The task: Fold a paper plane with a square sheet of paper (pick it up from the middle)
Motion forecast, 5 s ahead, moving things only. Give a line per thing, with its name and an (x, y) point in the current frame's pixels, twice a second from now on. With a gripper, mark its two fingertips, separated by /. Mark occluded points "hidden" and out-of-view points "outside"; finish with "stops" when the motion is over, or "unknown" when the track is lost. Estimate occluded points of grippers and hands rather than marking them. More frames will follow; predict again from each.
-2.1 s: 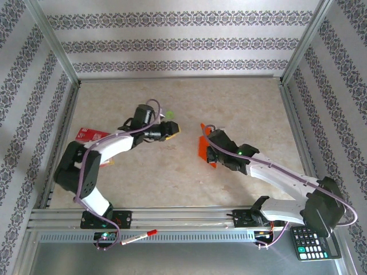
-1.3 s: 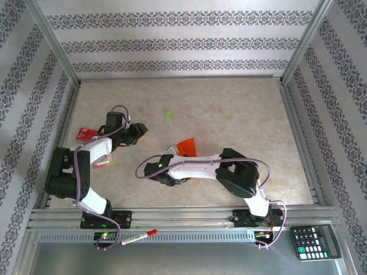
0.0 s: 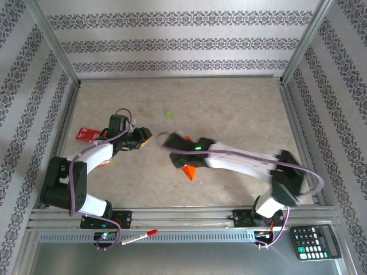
orange paper plane: (189, 155) (190, 154) (194, 146) (193, 145) (192, 145) (192, 146) stops
robot's left gripper: (148, 140)/(152, 136) (183, 157)/(183, 156) (188, 148)/(188, 147) (178, 145)/(180, 144) (193, 149)/(193, 149) (192, 152)/(192, 152) (188, 153)/(188, 153) stops
robot's right gripper: (176, 158)/(183, 155) (194, 163)/(196, 163) (195, 157)/(197, 157) (189, 156)/(189, 156) (208, 145)/(208, 145) (211, 145)/(215, 147) (205, 146)/(210, 149) (200, 150)/(205, 152) (197, 146)/(201, 149) (197, 142)/(202, 145) (200, 138)/(200, 138)

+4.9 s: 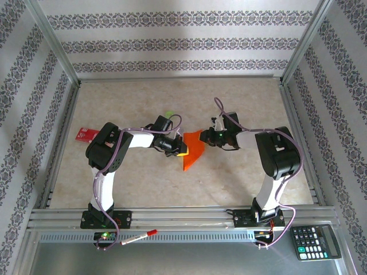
orange paper plane: (192, 148) (190, 155) (191, 155) (191, 155) (191, 156) (191, 156) (194, 157) (196, 158) (198, 159) (195, 158) (194, 158)
robot's left gripper: (188, 154)/(188, 154) (182, 153)/(186, 153) (189, 162)/(197, 169) (188, 161)/(195, 170) (189, 163)/(192, 168) (190, 165)/(190, 165) (190, 166)/(190, 166) (195, 166)/(195, 166) (193, 167)/(193, 167) (193, 165)/(193, 165) (195, 161)/(195, 161)
robot's right gripper: (199, 139)/(200, 139) (200, 147)/(200, 147) (201, 149)/(201, 149) (201, 150)/(201, 150) (201, 150)/(201, 150) (201, 150)/(201, 150) (205, 144)/(207, 146) (203, 140)/(207, 142) (202, 146)/(206, 146) (198, 154)/(200, 154) (200, 153)/(201, 153)

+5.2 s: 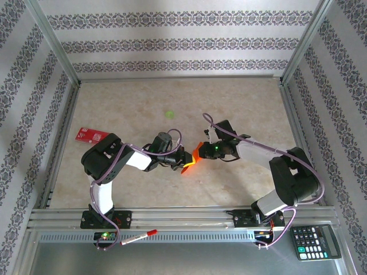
robot's left gripper: (195, 162)/(195, 162) (194, 163)/(194, 163) (194, 163)/(194, 163) (193, 163)/(194, 163) (188, 163)/(192, 160) (182, 169)/(190, 167) (183, 169)/(191, 169) (183, 169)/(188, 169) stops
robot's right gripper: (199, 154)/(200, 155) (197, 153)/(198, 153) (195, 154)/(196, 154) stops

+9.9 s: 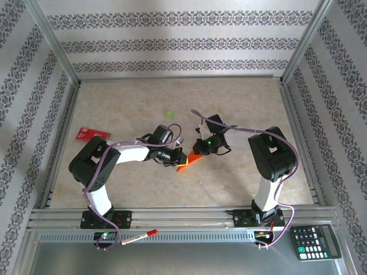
robot's left gripper: (187, 164)/(187, 164) (186, 165)/(186, 165) (186, 165)/(186, 165) (186, 165)/(186, 165) (185, 166)/(185, 166) (184, 165)/(184, 165) (176, 152)/(181, 150) (178, 161)/(182, 160) (180, 164)/(184, 163) (178, 160)/(183, 159) (170, 158)/(176, 155)
robot's right gripper: (195, 153)/(195, 153) (194, 152)/(195, 152) (191, 160)/(191, 161) (194, 159)/(194, 159) (207, 151)/(207, 151) (216, 146)/(216, 146) (200, 149)/(205, 151) (188, 155)/(201, 159) (190, 154)/(200, 157) (200, 158)/(201, 159) (192, 154)/(192, 154)

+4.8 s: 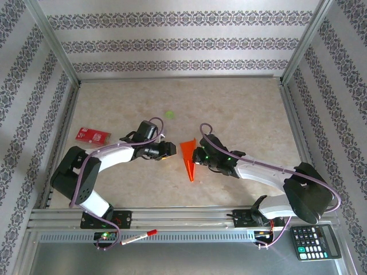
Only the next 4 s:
robot's left gripper: (171, 155)/(177, 153) (171, 162)/(177, 159) (179, 163)/(185, 160) (184, 160)/(184, 160) (179, 156)/(179, 156) (167, 150)/(173, 147) (113, 119)/(133, 115) (110, 122)/(128, 121) (106, 122)/(126, 122)
robot's right gripper: (195, 155)/(195, 155) (197, 160)/(197, 160) (197, 160)/(197, 160) (198, 160)/(198, 160) (202, 159)/(202, 159) (210, 145)/(215, 147) (241, 128)/(262, 131) (241, 122)/(260, 124) (238, 124)/(258, 125)

